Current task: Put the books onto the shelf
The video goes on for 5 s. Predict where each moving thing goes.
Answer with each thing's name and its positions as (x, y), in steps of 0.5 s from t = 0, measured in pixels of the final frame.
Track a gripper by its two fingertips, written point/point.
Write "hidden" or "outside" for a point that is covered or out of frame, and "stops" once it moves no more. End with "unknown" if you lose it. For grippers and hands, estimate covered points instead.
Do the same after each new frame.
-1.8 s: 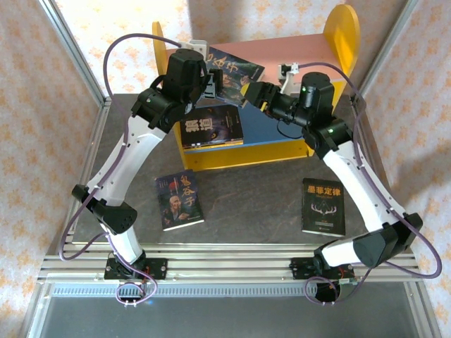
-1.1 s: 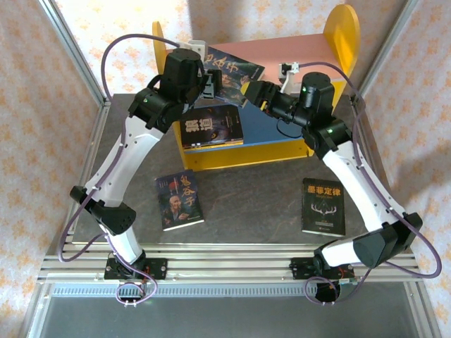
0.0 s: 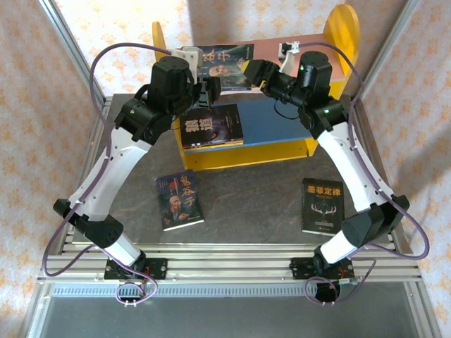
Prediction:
dark blue book with portrait: (216, 68) (214, 68) (212, 69) (210, 69) stops
robot's left gripper: (197, 80)/(215, 81) (196, 81)/(214, 82) (197, 82)/(215, 83) (191, 74)/(211, 75) (195, 72)/(215, 75) (195, 77)/(215, 80) (196, 79)/(215, 82) (195, 81)/(214, 84) (194, 82)/(213, 84) (189, 75)/(210, 78) (192, 76)/(213, 79)
robot's right gripper: (243, 68)/(250, 73) (240, 61)/(250, 67) (237, 55)/(249, 62) (239, 62)/(252, 68) (239, 75)/(253, 78) (238, 82)/(253, 85) stops

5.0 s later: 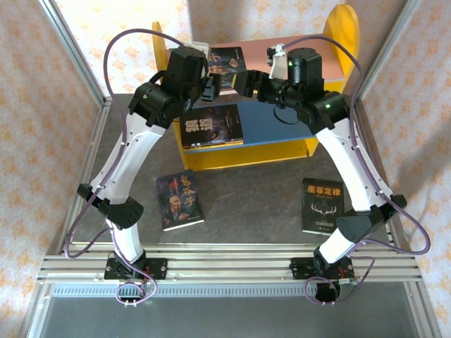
robot's left gripper: (192, 76)/(213, 79) (193, 83)/(212, 86) (194, 84)/(214, 87) (186, 83)/(207, 86) (184, 77)/(206, 80) (190, 80)/(210, 83) (201, 92)/(220, 97) (184, 85)/(206, 89) (182, 83)/(205, 87) (187, 81)/(208, 85) (192, 84)/(211, 87)
robot's right gripper: (234, 82)/(250, 85) (234, 81)/(250, 84) (234, 81)/(251, 84) (234, 81)/(251, 84) (235, 80)/(252, 83) (235, 76)/(252, 79) (231, 68)/(248, 72) (228, 74)/(243, 76) (231, 86)/(245, 89) (239, 92)/(255, 95) (238, 85)/(251, 88)

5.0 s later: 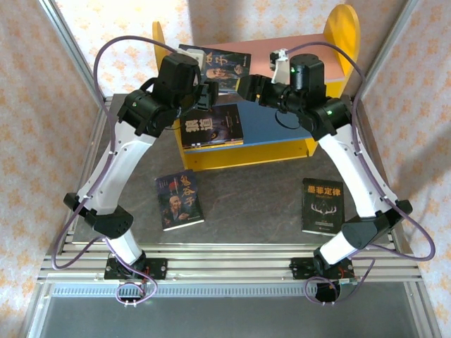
robot's left gripper: (192, 85)/(212, 87) (200, 91)/(219, 94) (187, 81)/(209, 84) (185, 78)/(207, 81) (185, 78)/(206, 81) (183, 76)/(204, 79) (187, 81)/(208, 84) (188, 83)/(208, 86) (183, 87)/(203, 89) (183, 86)/(203, 88) (183, 75)/(204, 78)
robot's right gripper: (238, 85)/(251, 88) (239, 85)/(250, 88) (238, 88)/(248, 91) (239, 88)/(246, 91) (244, 88)/(247, 89) (251, 85)/(254, 86) (247, 83)/(250, 84) (245, 82)/(248, 84) (243, 81)/(248, 83) (242, 80)/(248, 83) (239, 83)/(248, 84)

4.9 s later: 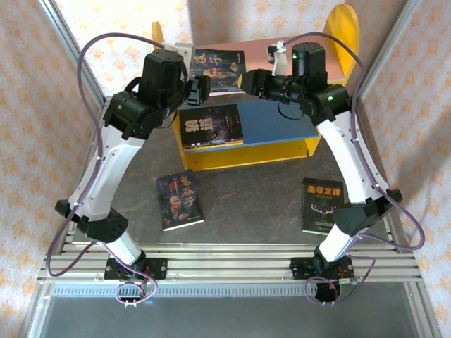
robot's left gripper: (181, 77)/(203, 80) (186, 75)/(208, 79) (190, 82)/(208, 86) (196, 90)/(215, 95) (190, 86)/(210, 91) (177, 86)/(199, 90) (134, 98)/(159, 100) (125, 101)/(150, 100) (121, 101)/(146, 100) (122, 102)/(147, 102) (132, 135)/(154, 133)
robot's right gripper: (239, 82)/(248, 84) (238, 83)/(249, 84) (237, 83)/(249, 84) (237, 83)/(249, 84) (236, 83)/(248, 84) (239, 84)/(251, 85) (227, 98)/(240, 97) (197, 103)/(210, 101) (186, 99)/(200, 97) (187, 102)/(201, 99) (218, 126)/(233, 122)

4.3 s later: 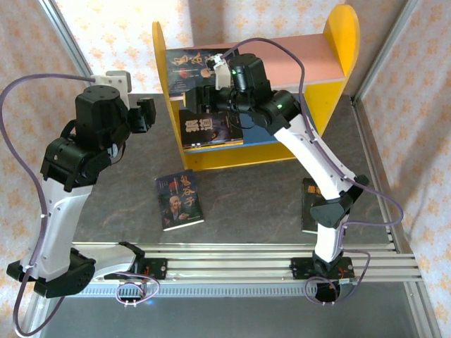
dark blue book with portrait: (180, 200) (180, 200) (180, 200) (180, 200) (180, 200) (192, 199) (208, 197) (229, 194) (232, 194) (230, 194) (223, 193)
robot's left gripper: (121, 102)/(146, 101) (126, 115)/(150, 114) (144, 179)/(162, 176) (153, 207)/(168, 202) (159, 212)/(173, 206) (162, 213)/(175, 208) (183, 207)/(195, 204) (211, 203)/(223, 200) (200, 194)/(213, 192) (202, 199)/(215, 197) (203, 200)/(215, 197)
robot's right gripper: (184, 99)/(198, 97) (206, 112)/(221, 108) (224, 166)/(237, 164) (206, 188)/(219, 187) (194, 199)/(206, 197) (196, 206)/(203, 205) (218, 207)/(222, 206) (252, 194)/(263, 196) (243, 190)/(260, 191) (239, 193)/(250, 194) (236, 192)/(240, 193)

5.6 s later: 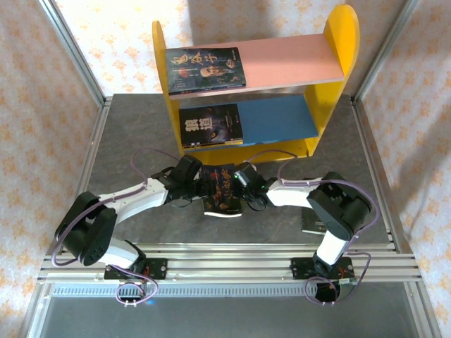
dark blue book with portrait: (221, 191) (218, 192) (219, 192) (223, 191) (231, 182) (250, 135) (258, 88) (253, 49) (251, 32) (248, 32) (245, 31)
robot's left gripper: (204, 193)/(215, 191) (202, 197)/(211, 196) (202, 197)/(213, 196) (205, 194)/(208, 194) (216, 187)/(218, 187) (228, 154)/(230, 154) (234, 86)/(236, 86) (227, 52)/(229, 52) (231, 33)/(232, 33) (239, 34)/(241, 34) (226, 37)/(228, 36)
robot's right gripper: (232, 192)/(236, 192) (229, 191)/(236, 193) (225, 191)/(236, 192) (225, 191)/(236, 192) (235, 191)/(249, 193) (267, 163)/(283, 168) (286, 128)/(305, 135) (270, 94)/(284, 102) (261, 68)/(267, 79) (264, 53)/(261, 64) (265, 52)/(262, 55)

